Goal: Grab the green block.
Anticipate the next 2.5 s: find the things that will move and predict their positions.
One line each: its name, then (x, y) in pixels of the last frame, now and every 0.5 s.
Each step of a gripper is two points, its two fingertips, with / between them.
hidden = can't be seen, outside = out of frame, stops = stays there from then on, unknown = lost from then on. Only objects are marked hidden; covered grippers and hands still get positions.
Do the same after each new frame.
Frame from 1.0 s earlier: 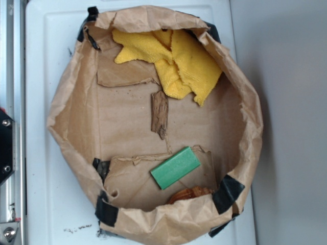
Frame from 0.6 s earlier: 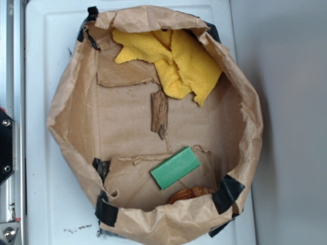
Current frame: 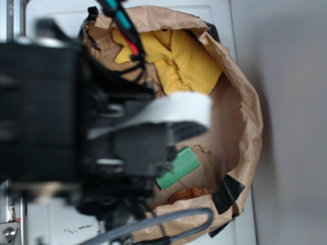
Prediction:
orange-brown seashell: (191, 197) (191, 197) (191, 197) (191, 197) (182, 201) (173, 204)
black robot gripper: (120, 115)/(120, 171) (141, 107)/(142, 162) (146, 103)/(152, 156) (158, 110)/(167, 157) (172, 131)/(175, 171) (184, 149)/(179, 185)

